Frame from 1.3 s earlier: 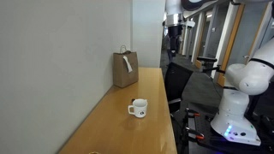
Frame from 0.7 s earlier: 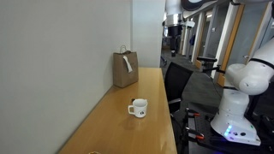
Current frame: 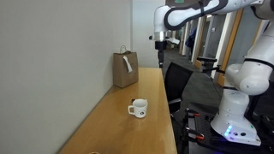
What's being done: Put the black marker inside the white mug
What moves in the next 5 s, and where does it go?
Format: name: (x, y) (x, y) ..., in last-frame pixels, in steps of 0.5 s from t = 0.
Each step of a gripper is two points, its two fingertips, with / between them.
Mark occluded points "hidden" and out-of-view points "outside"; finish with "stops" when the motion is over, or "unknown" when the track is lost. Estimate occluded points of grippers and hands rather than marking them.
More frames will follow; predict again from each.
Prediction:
black marker: (140, 101) (140, 101) (140, 101) (140, 101) (140, 101) (140, 101) (141, 98) (142, 94) (144, 91) (147, 85) (145, 84)
gripper: (160, 64)/(161, 67) (152, 77)/(153, 82) (149, 86)/(150, 91) (146, 92)/(147, 96) (144, 95)/(144, 99) (144, 98)/(144, 101) (144, 100)/(144, 102) (144, 100)/(144, 101) (148, 90)/(148, 91) (151, 82)/(152, 82) (149, 78)/(151, 79)

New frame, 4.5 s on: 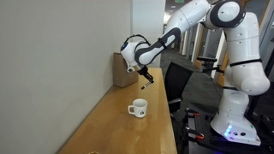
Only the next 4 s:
black marker: (147, 85) (145, 84) (142, 84) (140, 88) (141, 93) (142, 96) (141, 100) (141, 104) (141, 104)
gripper: (151, 82)/(152, 83) (150, 78)/(152, 79) (141, 77)/(143, 78) (138, 81)/(141, 81) (143, 86)/(145, 86) (142, 89)/(145, 90) (142, 92)/(146, 93) (139, 90)/(149, 92) (140, 80)/(150, 81)

